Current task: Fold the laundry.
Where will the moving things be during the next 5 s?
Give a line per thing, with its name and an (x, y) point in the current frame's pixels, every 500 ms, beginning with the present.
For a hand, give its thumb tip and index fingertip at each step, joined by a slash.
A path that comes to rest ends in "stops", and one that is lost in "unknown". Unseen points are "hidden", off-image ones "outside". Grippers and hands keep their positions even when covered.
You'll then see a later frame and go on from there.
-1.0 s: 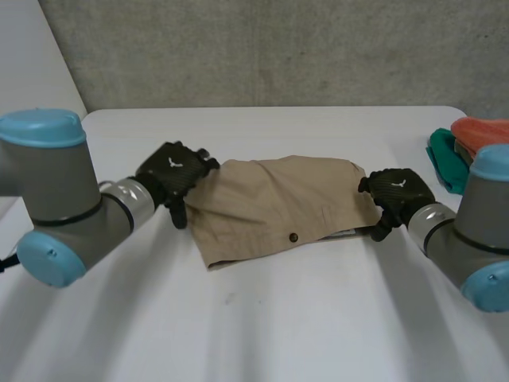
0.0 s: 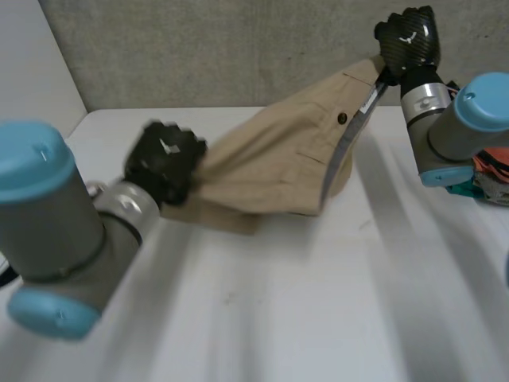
tan shorts: (282, 155) (286, 211) (286, 211) (288, 203) (278, 136) (265, 106) (252, 180) (257, 252) (261, 271) stops
left robot hand: (183, 197)/(196, 180) (197, 244)/(229, 161) (189, 283)/(215, 228) (190, 236)/(200, 218) outside outside (163, 244)/(183, 217) (143, 349)/(180, 302) (131, 323)/(180, 249) (154, 251)/(170, 228) (148, 242)/(165, 223)
right robot hand: (384, 79)/(381, 62) (402, 142)/(391, 76) (341, 281)/(313, 213) (338, 234)/(328, 215) outside outside (357, 179)/(343, 161) (387, 274)/(362, 249) (388, 285)/(359, 257) stops

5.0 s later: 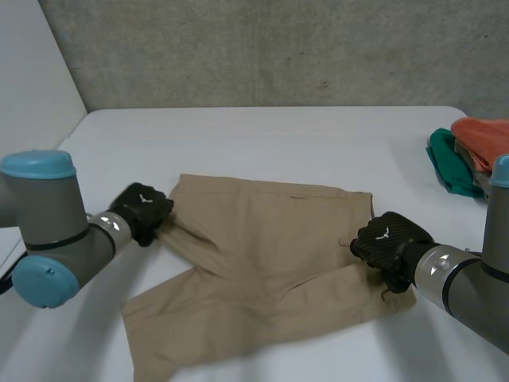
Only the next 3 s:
tan shorts: (258, 271) (253, 270) (248, 269) (248, 269) (247, 269) (244, 269) (242, 269)
left robot hand: (148, 242)/(165, 223) (143, 251)/(161, 230) (138, 260)/(156, 237) (134, 274)/(150, 252) (116, 253)/(129, 235) (131, 314)/(151, 274) (143, 362)/(169, 305)

